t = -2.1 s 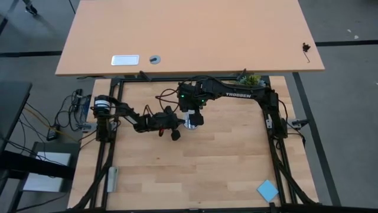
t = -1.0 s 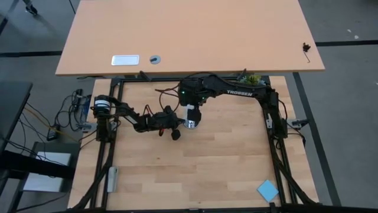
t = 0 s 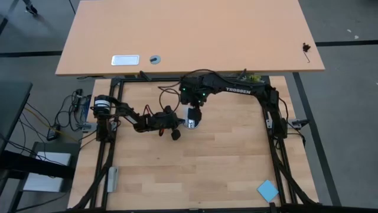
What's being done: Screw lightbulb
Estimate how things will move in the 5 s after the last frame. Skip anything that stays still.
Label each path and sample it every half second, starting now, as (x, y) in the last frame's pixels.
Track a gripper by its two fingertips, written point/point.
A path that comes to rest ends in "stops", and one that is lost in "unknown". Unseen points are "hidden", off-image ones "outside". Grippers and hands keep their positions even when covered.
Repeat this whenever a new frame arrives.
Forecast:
robot's right gripper: (190, 115)/(191, 107) (191, 113)/(193, 104) (184, 112)/(188, 101) (182, 112)/(187, 101) (188, 114)/(192, 104) (189, 119)/(192, 109) (189, 117)/(193, 107) (189, 117)/(195, 108) (190, 118)/(193, 105) (191, 119)/(192, 107) (184, 113)/(188, 104)

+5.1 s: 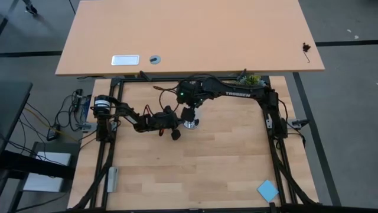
robot's right gripper: (185, 112)/(188, 103) (193, 115)/(193, 104) (194, 116)/(194, 105) (190, 116)/(191, 105) (195, 120)/(197, 107) (196, 117)/(198, 105) (191, 118)/(192, 107) (195, 118)/(197, 106) (192, 118)/(194, 108) (189, 116)/(190, 107) (186, 116)/(188, 108)

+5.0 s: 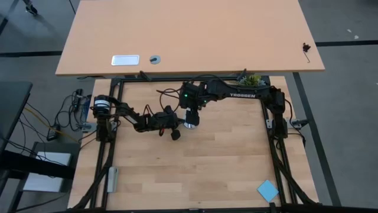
robot's left gripper: (185, 121)/(185, 121) (185, 121)/(185, 121) (185, 121)/(185, 121) (185, 121)/(185, 121) (185, 121)/(185, 121) (185, 120)/(185, 121) (185, 121)/(185, 121) (189, 125)/(189, 125) stops
robot's right gripper: (186, 116)/(188, 108) (189, 110)/(190, 101) (193, 109)/(193, 107) (191, 109)/(191, 108) (189, 107)/(190, 103) (189, 110)/(192, 102) (188, 111)/(191, 102) (193, 115)/(195, 105) (197, 116)/(198, 106) (197, 118)/(199, 109) (195, 117)/(201, 111)

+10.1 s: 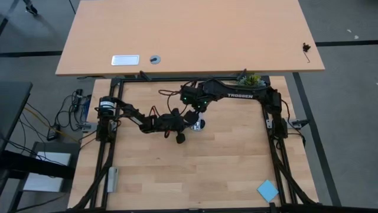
robot's right gripper: (192, 118)/(198, 110) (196, 118)/(195, 106) (198, 120)/(197, 110) (195, 119)/(202, 112) (195, 120)/(197, 109) (199, 122)/(196, 111) (196, 120)/(201, 113) (191, 120)/(194, 109) (197, 120)/(196, 108) (198, 121)/(200, 111) (195, 121)/(201, 112)

